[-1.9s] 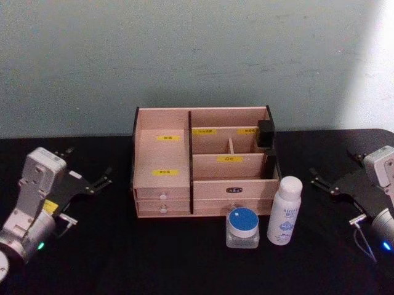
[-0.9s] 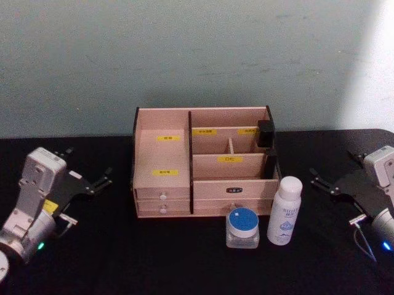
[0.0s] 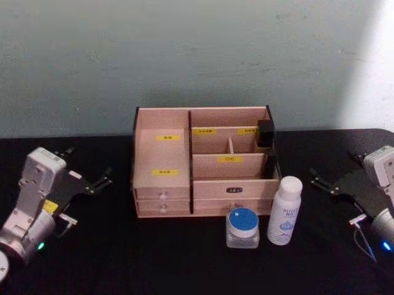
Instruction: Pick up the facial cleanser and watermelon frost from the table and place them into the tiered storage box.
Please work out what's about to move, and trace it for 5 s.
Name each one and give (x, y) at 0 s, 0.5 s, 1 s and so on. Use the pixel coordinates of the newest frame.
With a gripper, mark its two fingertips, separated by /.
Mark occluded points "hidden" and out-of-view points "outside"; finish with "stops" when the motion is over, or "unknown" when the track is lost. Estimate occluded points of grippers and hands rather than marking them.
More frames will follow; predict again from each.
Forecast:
robot's right gripper: (314, 169)/(350, 150) (314, 169)/(350, 150) (320, 175)/(356, 156) (329, 202)/(364, 181) (316, 236)/(344, 211) (293, 233)/(321, 209) (284, 225)/(312, 202) (278, 219)/(306, 197) (273, 215)/(301, 193) (270, 212)/(297, 191) (270, 212)/(298, 191)

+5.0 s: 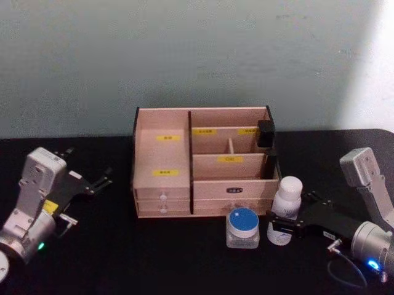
white spray bottle: (284, 211) (285, 211) (286, 209) (286, 205) (285, 183) (279, 157) (252, 119) (228, 113) (220, 114) (216, 117) (215, 120)
robot's right gripper: (270, 212)/(298, 191) (270, 211)/(297, 191) (275, 207)/(292, 194) (276, 205)/(293, 192) (278, 192)/(295, 177) (265, 148)/(282, 133) (235, 114)/(251, 99) (213, 112)/(229, 99) (207, 113)/(223, 101) (203, 116)/(218, 103) (203, 118)/(219, 106)

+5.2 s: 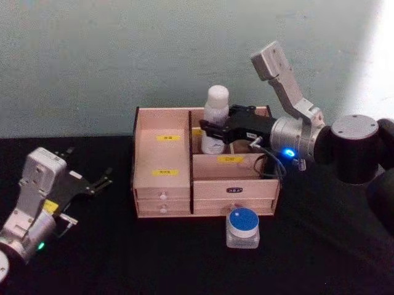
white spray bottle: (215, 122) (214, 130) (213, 136) (213, 139) (211, 139) (207, 138) stops
robot's right gripper: (203, 122)/(219, 109) (202, 130)/(217, 118) (201, 134)/(216, 122) (202, 137)/(217, 124) (200, 138)/(219, 122) (197, 141)/(222, 120) (203, 137)/(228, 116) (227, 158)/(253, 135) (246, 203)/(270, 177) (243, 227)/(266, 200) (238, 229)/(260, 202)

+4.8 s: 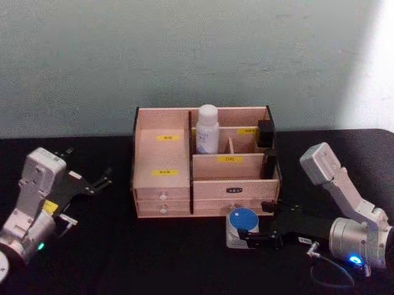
clear jar with blue lid: (243, 228) (243, 228) (243, 228) (243, 228) (243, 228) (243, 227) (243, 227) (241, 221) (232, 199) (211, 173) (190, 158)
robot's right gripper: (240, 230)/(263, 203) (233, 228)/(255, 201) (230, 226)/(252, 200) (228, 226)/(250, 200) (229, 226)/(251, 200) (231, 222)/(247, 203) (231, 222)/(247, 203) (230, 219)/(246, 199) (219, 192)/(234, 171) (198, 166)/(213, 145) (167, 146)/(182, 126)

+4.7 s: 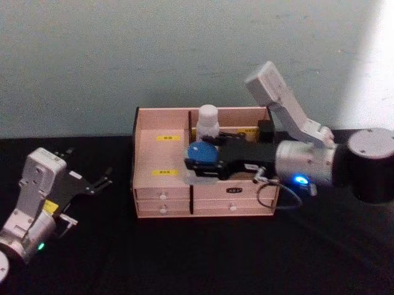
clear jar with blue lid: (201, 163) (183, 155) (165, 147) (161, 145) (167, 148) stops
robot's right gripper: (184, 156)/(200, 135) (156, 142)/(172, 123) (143, 137)/(159, 119) (150, 140)/(167, 123) (156, 143)/(172, 126) (156, 144)/(172, 127) (153, 147)/(176, 123) (153, 146)/(175, 122) (152, 124)/(177, 100) (201, 99)/(229, 76) (267, 120)/(299, 102)

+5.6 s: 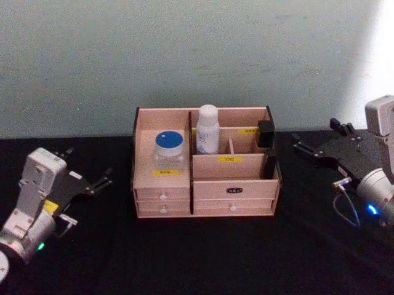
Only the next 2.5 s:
robot's right gripper: (299, 136)/(336, 122) (296, 158)/(332, 143) (294, 162)/(329, 147) stops

